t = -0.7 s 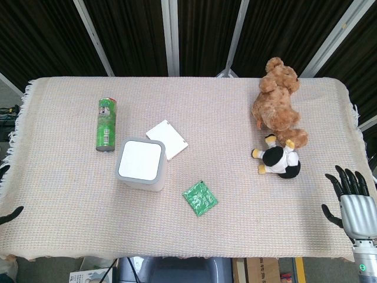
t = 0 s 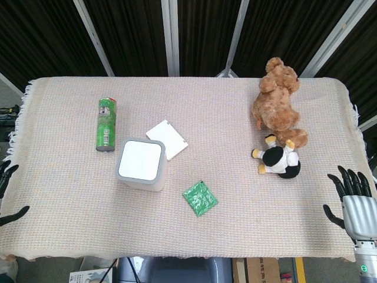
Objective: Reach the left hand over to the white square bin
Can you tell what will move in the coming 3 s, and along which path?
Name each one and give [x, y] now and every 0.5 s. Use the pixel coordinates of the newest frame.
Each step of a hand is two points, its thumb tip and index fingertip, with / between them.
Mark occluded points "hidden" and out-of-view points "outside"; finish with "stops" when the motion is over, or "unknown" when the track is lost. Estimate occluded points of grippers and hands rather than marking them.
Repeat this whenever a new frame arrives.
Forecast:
left robot hand: [28, 207]/[18, 166] [37, 202]/[30, 160] [72, 186]/[84, 150] [103, 177]/[121, 159] [112, 182]/[128, 167] stops

